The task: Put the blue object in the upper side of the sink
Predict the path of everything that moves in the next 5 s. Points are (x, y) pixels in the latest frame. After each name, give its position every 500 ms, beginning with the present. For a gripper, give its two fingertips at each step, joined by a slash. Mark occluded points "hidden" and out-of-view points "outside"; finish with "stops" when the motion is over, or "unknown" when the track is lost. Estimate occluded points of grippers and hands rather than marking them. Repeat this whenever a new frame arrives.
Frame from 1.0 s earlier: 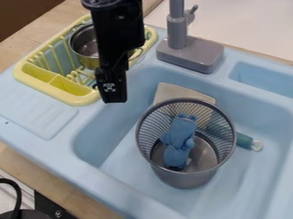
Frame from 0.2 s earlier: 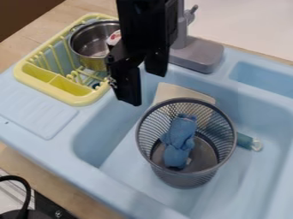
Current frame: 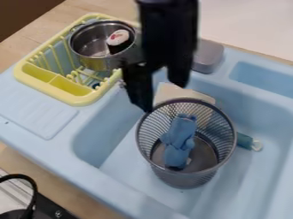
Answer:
blue plush toy: (179, 141) (179, 141) (179, 141) (180, 141) (182, 141) (183, 140) (174, 134) (195, 111) (233, 88) (264, 79) (268, 71)
black robot gripper: (147, 110)/(181, 86) (161, 121)/(208, 108) (167, 130)/(218, 123) (168, 134)/(218, 130) (171, 138)/(210, 136) (176, 138)/(195, 134) (168, 132)/(184, 126) (188, 109)/(202, 100) (224, 88)/(235, 78) (255, 79)/(264, 68) (258, 70)/(268, 56)

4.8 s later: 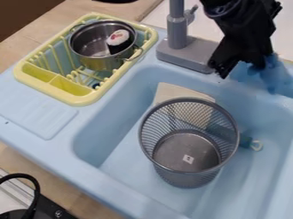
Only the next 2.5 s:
blue plush toy: (270, 71) (264, 72) (253, 72) (246, 71) stops
black robot gripper: (261, 68)/(269, 56) (254, 73)/(265, 55) (240, 80)/(258, 51) (214, 87)/(239, 54) (186, 93)/(217, 63) (159, 99)/(195, 72)

